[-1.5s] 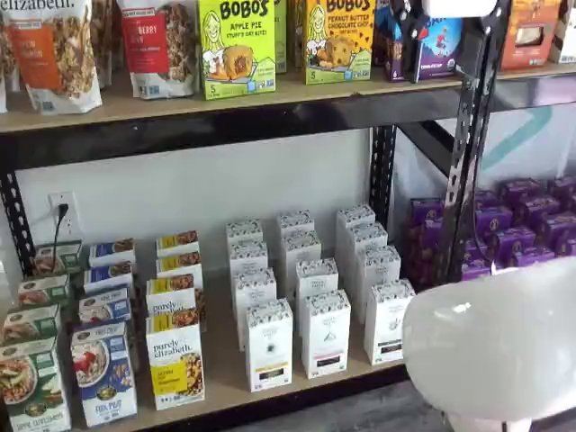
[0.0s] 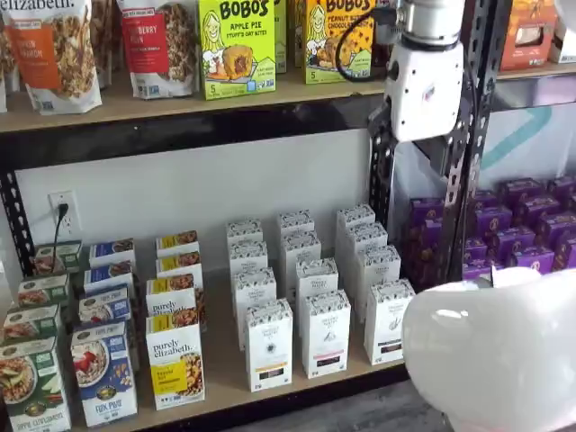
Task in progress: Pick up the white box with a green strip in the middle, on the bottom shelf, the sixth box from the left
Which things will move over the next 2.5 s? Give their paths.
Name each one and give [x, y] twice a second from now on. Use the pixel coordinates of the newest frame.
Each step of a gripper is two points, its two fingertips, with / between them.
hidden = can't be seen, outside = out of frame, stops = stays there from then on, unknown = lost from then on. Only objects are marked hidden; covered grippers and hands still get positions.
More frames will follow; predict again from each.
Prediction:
robot gripper: [382, 176]/[445, 175] [377, 225]/[432, 218] [372, 274]/[419, 262] [366, 294]/[412, 283] [360, 315]/[404, 305] [355, 336]/[397, 326]

